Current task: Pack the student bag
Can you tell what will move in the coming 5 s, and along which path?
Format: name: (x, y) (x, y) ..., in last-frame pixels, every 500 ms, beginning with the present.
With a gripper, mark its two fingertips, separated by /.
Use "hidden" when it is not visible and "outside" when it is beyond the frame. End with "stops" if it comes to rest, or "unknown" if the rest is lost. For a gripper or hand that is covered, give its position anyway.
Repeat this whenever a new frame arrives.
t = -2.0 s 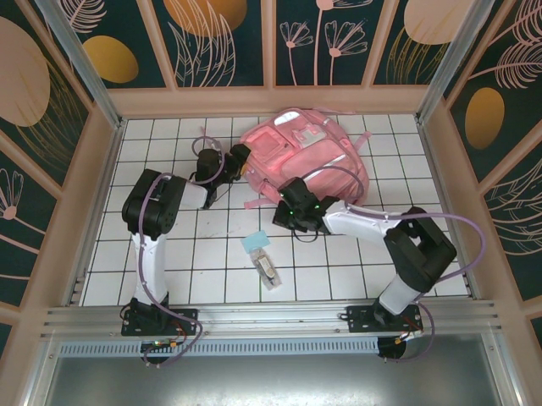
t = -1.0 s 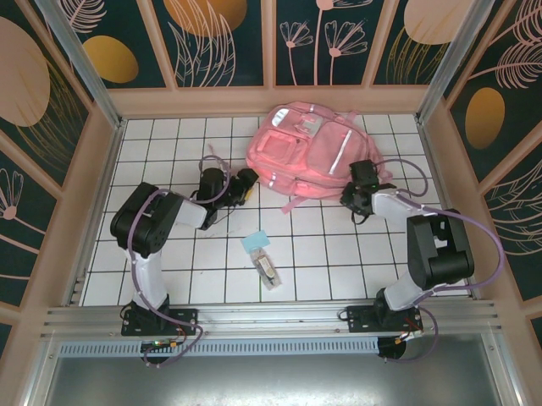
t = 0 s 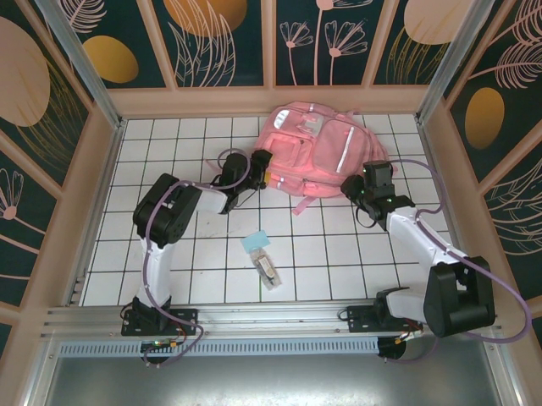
pink backpack: (318, 151) (318, 151) (316, 153) (315, 154) (315, 155) (315, 157) (313, 159) (308, 159) (298, 162) (281, 152) (278, 156)
robot's left gripper: (269, 172)/(272, 157) (271, 165)/(271, 165) (267, 163)/(267, 162) (267, 162)/(267, 162) (262, 166)/(262, 165) (264, 166)/(264, 166) (265, 169)/(265, 168) (259, 165)/(259, 164) (246, 145)/(248, 138) (231, 169)/(236, 154) (254, 168)/(254, 168)
robot's right gripper: (347, 185)/(355, 191) (317, 187)/(328, 194) (296, 187)/(307, 193) (291, 183)/(301, 189) (291, 184)/(292, 184) (298, 190)/(299, 191) (315, 199)/(316, 199) (327, 201)/(328, 201) (286, 205)/(286, 205) (257, 182)/(257, 183) (253, 192)/(253, 192)

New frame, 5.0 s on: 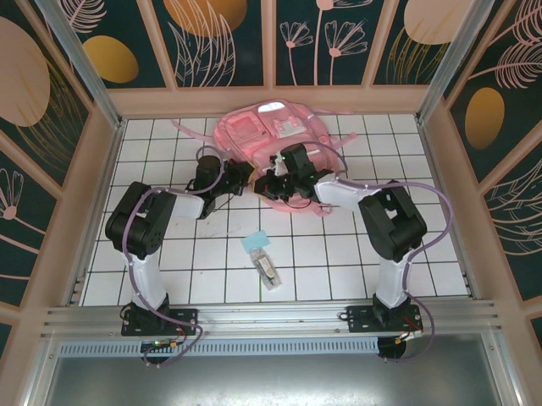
pink backpack: (278, 156) (281, 158) (283, 159) (266, 155) (267, 155) (267, 156) (267, 156) (271, 157) (278, 161) (284, 164) (278, 162)
robot's left gripper: (254, 169)/(254, 168) (267, 179)/(267, 179) (270, 182)/(270, 181) (235, 168)/(235, 168) (244, 169)/(244, 169) (244, 170)/(245, 170) (244, 170)/(245, 170) (249, 173)/(249, 173) (257, 174)/(257, 173) (231, 157)/(231, 157) (258, 181)/(260, 168)
robot's right gripper: (253, 192)/(254, 192) (288, 199)/(288, 199) (299, 195)/(299, 196) (323, 206)/(323, 206) (270, 186)/(279, 188) (260, 188)/(267, 190) (259, 187)/(259, 187) (270, 191)/(270, 191) (286, 187)/(287, 187) (316, 200)/(316, 200) (273, 182)/(273, 182)

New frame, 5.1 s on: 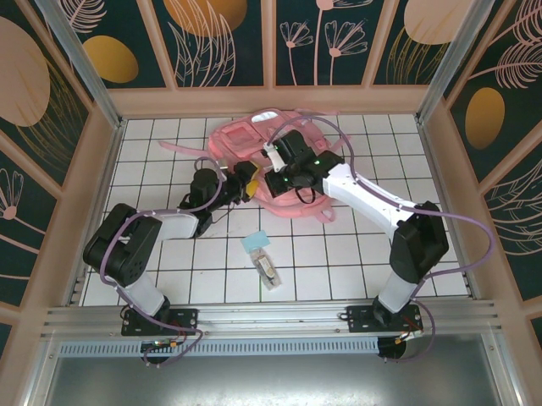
pink backpack: (274, 162) (279, 159) (283, 162) (279, 161) (270, 158) (264, 156) (263, 156) (262, 156) (261, 156) (270, 157) (291, 161)
robot's left gripper: (258, 182)/(260, 168) (270, 171)/(270, 170) (277, 176)/(277, 175) (276, 176)/(276, 175) (255, 168)/(256, 167) (252, 168)/(252, 167) (252, 169)/(252, 168) (252, 170)/(252, 169) (254, 170)/(254, 169) (255, 166)/(256, 165) (245, 147)/(251, 134)
robot's right gripper: (270, 182)/(271, 182) (276, 184)/(277, 184) (299, 191)/(299, 191) (307, 187)/(307, 187) (323, 180)/(323, 180) (282, 191)/(289, 191) (270, 197)/(277, 198) (272, 193)/(272, 193) (299, 185)/(300, 185) (314, 182)/(314, 182) (284, 197)/(284, 197)

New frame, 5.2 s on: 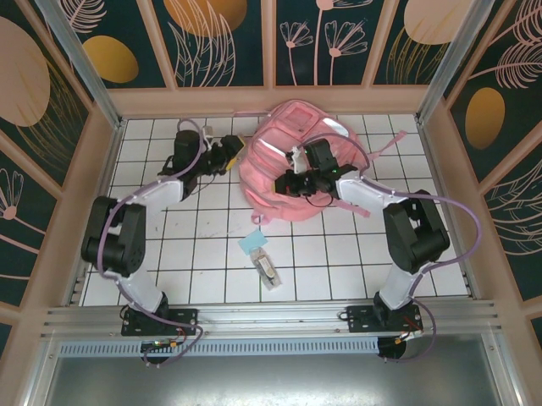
pink backpack: (300, 162) (293, 163) (296, 164) (294, 162) (290, 160) (285, 156) (281, 154) stops
robot's left gripper: (235, 157)/(244, 144) (243, 173)/(250, 159) (257, 172)/(258, 171) (254, 167)/(255, 166) (252, 163)/(253, 161) (243, 159)/(244, 158) (243, 161)/(244, 160) (242, 163)/(243, 162) (242, 163)/(243, 162) (240, 167)/(246, 159) (218, 169)/(232, 161)
robot's right gripper: (274, 189)/(274, 189) (256, 188)/(256, 188) (270, 200)/(270, 200) (315, 197)/(316, 197) (326, 172)/(327, 172) (314, 164)/(333, 160) (292, 165)/(307, 164) (281, 173)/(295, 172) (268, 188)/(283, 187) (280, 188)/(296, 188) (316, 175)/(331, 181)

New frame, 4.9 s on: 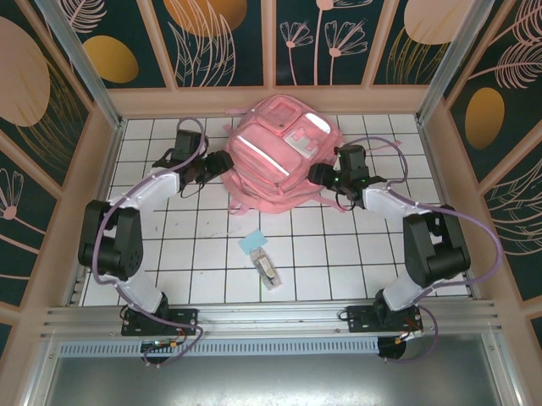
pink backpack: (281, 155) (274, 154) (267, 153) (264, 152) (264, 152) (263, 152) (263, 152) (267, 153) (276, 156) (285, 162) (285, 162)
robot's left gripper: (217, 171)/(230, 163) (257, 185)/(273, 180) (248, 188)/(263, 185) (236, 183)/(254, 180) (221, 186)/(236, 183) (223, 179)/(239, 178) (229, 185)/(235, 185) (236, 187)/(236, 187) (273, 180)/(274, 180) (290, 182)/(291, 182) (279, 189)/(280, 189)
robot's right gripper: (312, 173)/(330, 178) (308, 175)/(316, 180) (285, 182)/(292, 186) (284, 182)/(291, 186) (284, 181)/(290, 186) (284, 182)/(291, 186) (284, 182)/(291, 186) (287, 181)/(294, 186) (312, 161)/(324, 169) (295, 172)/(302, 181) (294, 179)/(294, 179)

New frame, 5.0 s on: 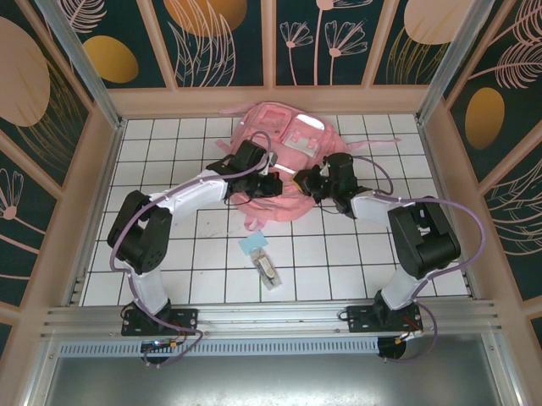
clear plastic stationery packet: (266, 268) (266, 268) (266, 268) (266, 268) (266, 268) (266, 268) (266, 268) (266, 268) (265, 267) (274, 254) (321, 194)
robot's left gripper: (280, 189)/(280, 189) (231, 170)/(232, 170) (270, 184)/(270, 184) (304, 180)/(304, 179) (305, 186)/(306, 186) (264, 177)/(264, 177) (226, 170)/(252, 163) (188, 183)/(211, 167) (186, 179)/(208, 163) (184, 175)/(207, 160) (222, 157)/(246, 150)
robot's right gripper: (294, 179)/(294, 179) (295, 176)/(296, 177) (323, 162)/(324, 163) (329, 154)/(339, 164) (311, 167)/(316, 174) (310, 172)/(310, 172) (295, 168)/(308, 177) (256, 259)/(279, 250) (258, 281)/(278, 267) (262, 270)/(274, 263) (303, 181)/(316, 183)

